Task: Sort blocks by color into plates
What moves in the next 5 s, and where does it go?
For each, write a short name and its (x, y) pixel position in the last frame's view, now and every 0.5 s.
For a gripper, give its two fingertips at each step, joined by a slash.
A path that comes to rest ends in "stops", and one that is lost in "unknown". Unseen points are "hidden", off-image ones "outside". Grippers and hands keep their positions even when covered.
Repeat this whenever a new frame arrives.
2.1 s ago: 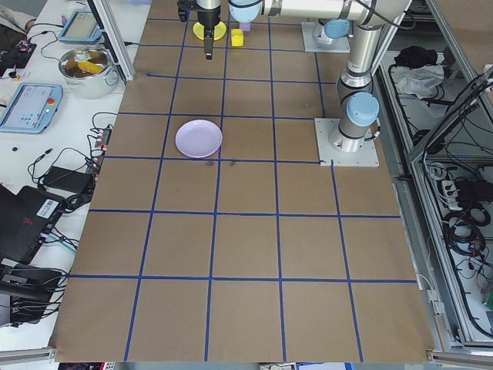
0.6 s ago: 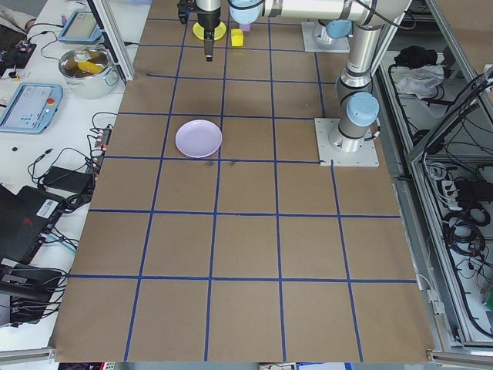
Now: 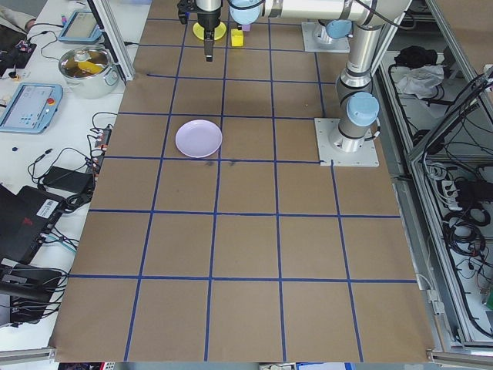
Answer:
yellow block: (237, 38) (237, 38) (234, 36) (224, 32) (215, 28) (211, 27) stops
right gripper: (240, 29)/(240, 22) (237, 36)/(238, 29) (233, 39)/(234, 33) (222, 34)/(224, 28) (215, 31)/(217, 25) outside outside outside outside outside outside

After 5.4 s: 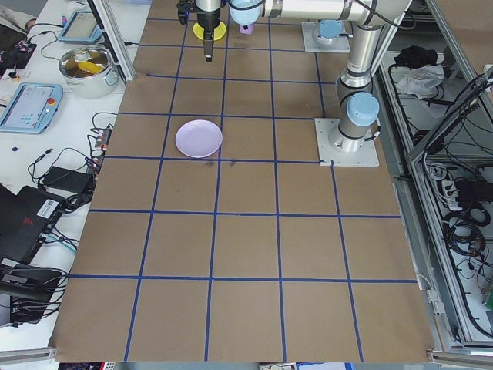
purple block: (246, 27) (247, 45) (248, 64) (249, 81) (246, 86) stops
left gripper: (209, 61)/(209, 53) (208, 63)/(208, 55) (208, 65)/(208, 56) (208, 66)/(208, 58) (208, 66)/(208, 58) (214, 69)/(215, 60) (229, 75)/(231, 65) (238, 80)/(242, 70) (239, 85)/(244, 74) (240, 89)/(246, 78) (240, 90)/(246, 80)
right gripper: (246, 29)/(247, 23) (246, 48)/(249, 41) (247, 66)/(250, 59) (247, 83)/(251, 75) (240, 75)/(245, 65) (236, 69)/(242, 59) outside outside outside outside outside

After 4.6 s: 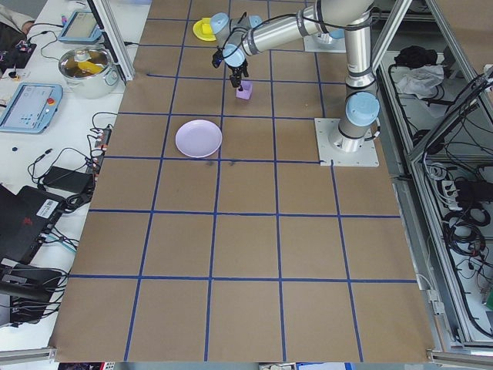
purple block: (244, 89) (244, 89) (244, 88) (236, 88) (214, 91) (209, 104) (204, 116) (198, 127) (192, 131) (188, 133) (188, 133)
left gripper: (240, 90)/(246, 79) (240, 90)/(246, 81) (240, 90)/(245, 82) (232, 91)/(237, 83) (211, 94)/(216, 86) (206, 106)/(211, 98) (201, 118)/(207, 109) (196, 126)/(202, 117) (195, 115)/(202, 104) (202, 92)/(206, 81) (210, 72)/(211, 62)

